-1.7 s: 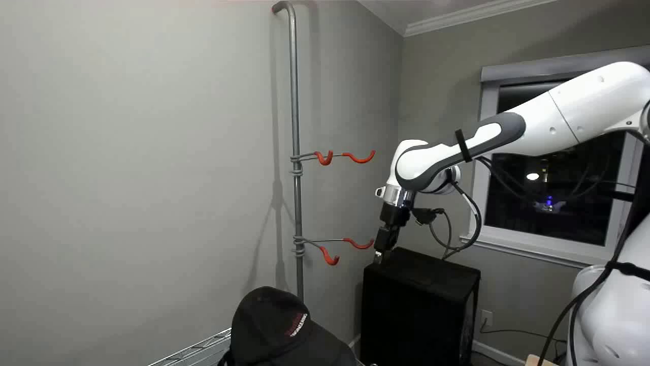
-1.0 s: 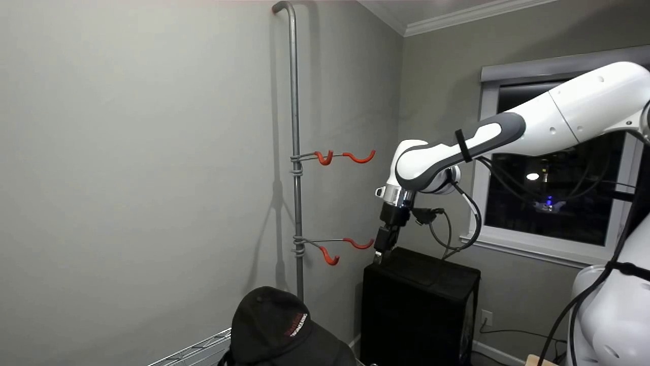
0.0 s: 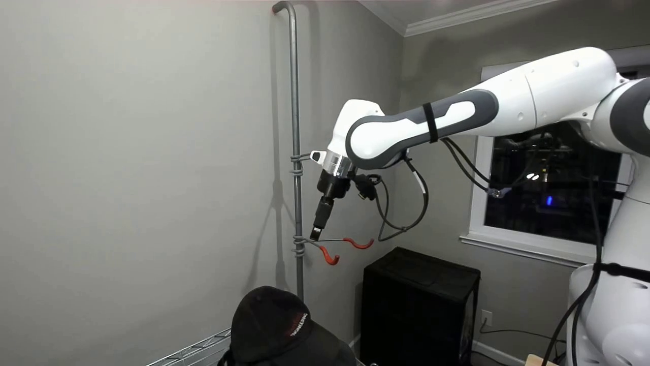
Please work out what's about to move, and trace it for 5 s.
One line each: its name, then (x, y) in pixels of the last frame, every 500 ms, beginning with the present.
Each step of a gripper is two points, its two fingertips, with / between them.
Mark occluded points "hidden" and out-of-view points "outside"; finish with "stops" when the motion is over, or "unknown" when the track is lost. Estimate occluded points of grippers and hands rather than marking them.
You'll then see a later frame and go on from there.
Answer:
black cap with red and white lettering: (284, 331) (284, 331) (284, 331) (284, 331) (284, 332) (282, 329) (282, 310) (298, 271) (313, 232) (366, 232) (396, 244)
gripper: (318, 226)/(314, 239) (292, 229)/(291, 244) (276, 257)/(279, 274) (280, 287)/(283, 305) (280, 299)/(282, 310) (282, 302)/(282, 303) (276, 276)/(276, 276) (275, 222)/(275, 222) (320, 205)/(320, 205) (378, 207)/(378, 208) (400, 220)/(400, 220)

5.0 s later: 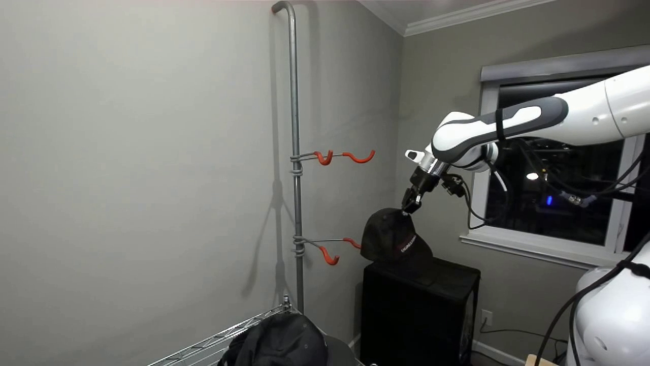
black cap with red and white lettering: (396, 244) (371, 248) (347, 251) (328, 252) (335, 242) (343, 243) (351, 245) (351, 254) (349, 267) (345, 281) (336, 290)
gripper: (400, 220)/(400, 220) (381, 218)/(381, 218) (363, 224)/(363, 224) (333, 231)/(333, 231) (343, 221)/(343, 221) (364, 227)/(364, 227) (354, 225)/(354, 225) (356, 235)/(356, 235) (358, 240)/(361, 241) (356, 235)/(364, 239) (354, 214)/(368, 220)

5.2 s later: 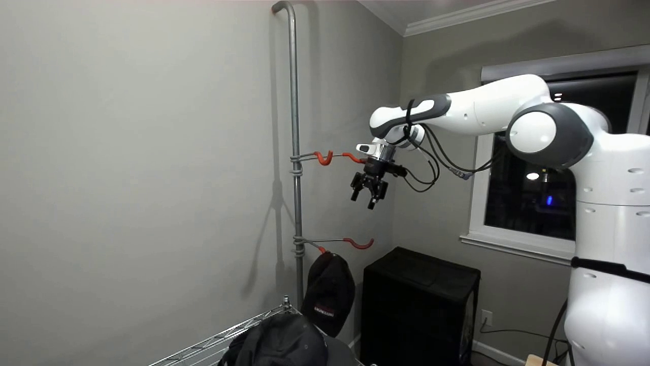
black cap with red and white lettering: (329, 294) (339, 292) stops
plain charcoal cap: (286, 351) (286, 351) (286, 351) (286, 351) (286, 351) (286, 351) (286, 351) (286, 351) (286, 351) (286, 351) (281, 322)
gripper: (354, 202)/(370, 210) (360, 199)/(380, 209) (358, 211)/(381, 223) (330, 215)/(351, 231) (311, 228)/(323, 247) (298, 263)/(309, 281) (284, 300)/(301, 318) (271, 309)/(289, 328) (265, 320)/(278, 334) (267, 328)/(272, 333) (268, 320)/(268, 321)

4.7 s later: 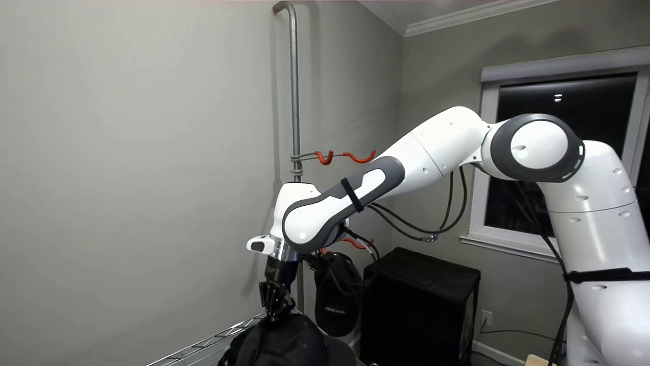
plain charcoal cap: (286, 351) (277, 297) (267, 244) (304, 216) (347, 195) (383, 204) (386, 218) (381, 227) (383, 236) (380, 248) (382, 249)
gripper: (270, 328)/(270, 329) (265, 298)/(266, 298) (273, 216)/(273, 217) (299, 184)/(299, 184) (355, 164)/(355, 165) (390, 177)/(390, 177) (387, 194)/(388, 195) (383, 202)/(383, 202) (386, 215)/(386, 216) (384, 227)/(384, 227) (387, 225)/(387, 226)

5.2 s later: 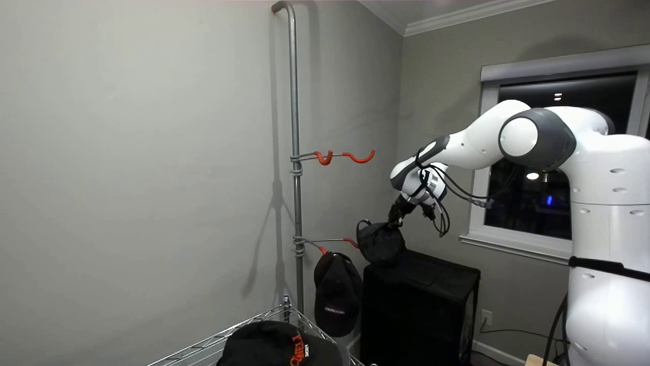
plain charcoal cap: (382, 251) (381, 262) (383, 266) (388, 266) (370, 282) stops
gripper: (386, 230)/(386, 230) (385, 240)/(385, 240) (387, 244)/(387, 244) (395, 243)/(395, 243) (390, 242)/(390, 246) (381, 223)/(382, 233) (368, 210)/(372, 225) (348, 215)/(360, 233) (328, 233)/(343, 254) (306, 248)/(316, 274) (281, 280)/(290, 306)

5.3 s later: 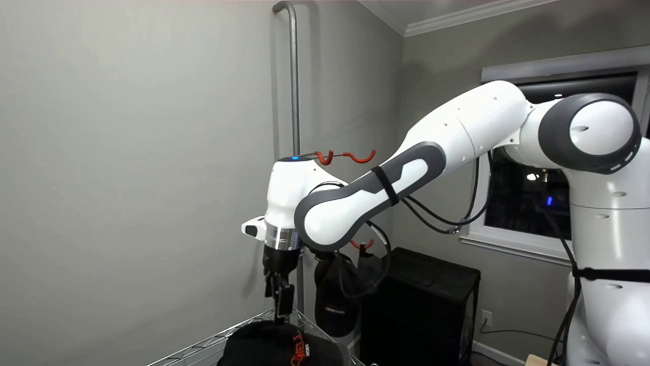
black cap with orange logo: (279, 355) (279, 355) (279, 355) (280, 355) (279, 351) (276, 337) (254, 289) (255, 283) (264, 299) (278, 325) (283, 341)
dark blue-gray cap: hidden hidden hidden hidden hidden (273, 359) (257, 314) (258, 308) (264, 322) (272, 347) (279, 360)
gripper: (270, 296)/(279, 322) (264, 317)/(273, 344) (266, 341)/outside (266, 355)/outside (268, 359)/(269, 361) (269, 328)/(269, 328) (262, 274)/(262, 275) (262, 265)/(262, 266) (268, 269)/(269, 269) (282, 303)/(283, 303) (287, 327)/(288, 328)

